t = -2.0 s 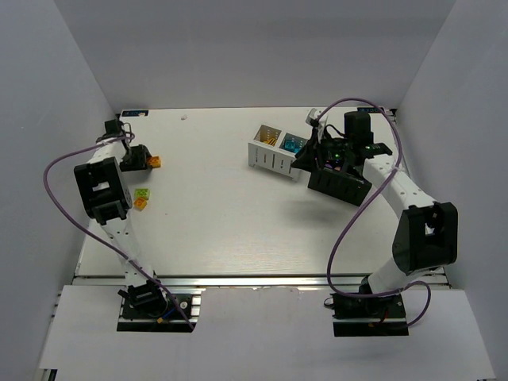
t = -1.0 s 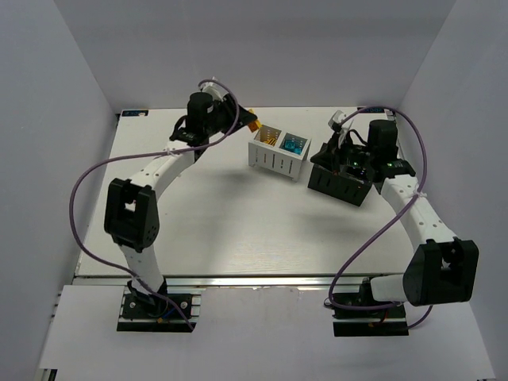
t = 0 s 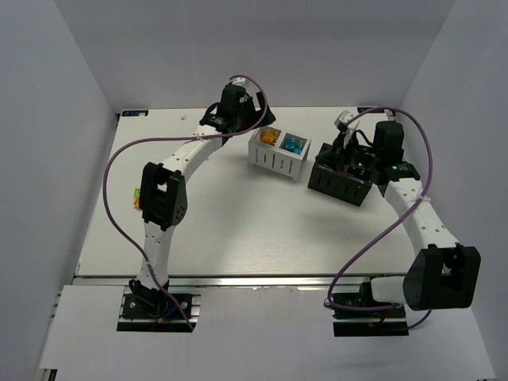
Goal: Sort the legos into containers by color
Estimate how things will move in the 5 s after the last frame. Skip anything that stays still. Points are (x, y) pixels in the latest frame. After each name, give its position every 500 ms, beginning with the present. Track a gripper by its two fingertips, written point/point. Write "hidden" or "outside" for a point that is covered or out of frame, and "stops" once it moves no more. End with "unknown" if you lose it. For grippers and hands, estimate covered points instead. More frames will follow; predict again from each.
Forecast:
orange lego brick: (141, 204) hidden (141, 204) hidden hidden hidden (147, 204) (177, 194) (216, 160) (244, 135) (265, 129)
robot's left gripper: (253, 124)/(274, 118) (215, 131)/(239, 125) (151, 176)/(153, 174) (131, 217)/(142, 204) (139, 218)/(149, 205) (135, 209)/(145, 197) (141, 208)/(147, 201) (178, 193)/(184, 187) (218, 155)/(225, 150) (244, 132)/(251, 129) (262, 124)/(270, 122)
robot's right gripper: (316, 156)/(316, 156) (308, 176)/(319, 157) (295, 184)/(296, 182) (293, 188)/(298, 177) (293, 189)/(298, 178) (293, 188)/(298, 177) (292, 186)/(298, 175) (295, 180)/(295, 180) (296, 177)/(296, 177) (298, 176)/(298, 176) (302, 175)/(302, 175)

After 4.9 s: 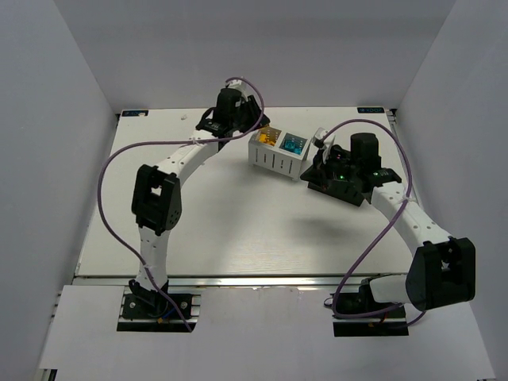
lime green lego brick: hidden (141, 191) hidden hidden hidden (141, 191) (145, 190) (185, 179) (289, 154) (351, 160) (355, 165)
robot's left gripper: (261, 123)/(268, 121) (261, 126)/(272, 123) (255, 128)/(258, 127) (143, 183)/(161, 166) (130, 210)/(150, 196) (131, 197)/(148, 186) (137, 193)/(148, 186) (189, 173)/(199, 166) (294, 146)/(304, 143) (349, 155)/(360, 154) (352, 157)/(363, 158)
robot's right gripper: (301, 176)/(301, 176) (303, 175)/(303, 175) (298, 185)/(307, 170) (296, 193)/(304, 173) (294, 196)/(302, 177) (294, 194)/(302, 175) (294, 193)/(303, 174) (312, 164)/(315, 162) (360, 138)/(364, 137) (371, 135)/(376, 134) (372, 134)/(378, 133)

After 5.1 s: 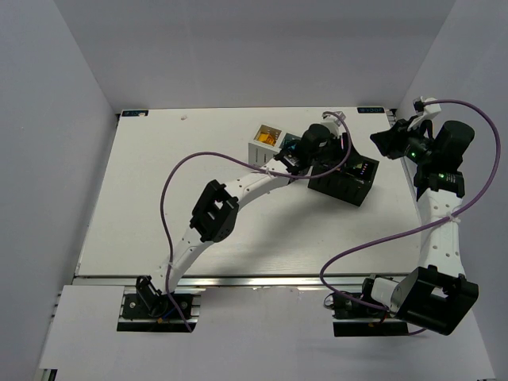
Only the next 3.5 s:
robot's left gripper: (352, 159)/(363, 160) (353, 160)/(365, 161) (353, 158)/(364, 159) (306, 133)/(324, 134) (228, 143)/(252, 141) (201, 162)/(225, 157) (200, 167)/(224, 162) (198, 168)/(222, 163)
robot's right gripper: (372, 134)/(377, 133) (370, 136)/(376, 134) (368, 137)/(375, 135) (349, 153)/(367, 141) (298, 178)/(312, 162) (293, 170)/(311, 157) (301, 163)/(323, 152) (302, 163)/(324, 152)

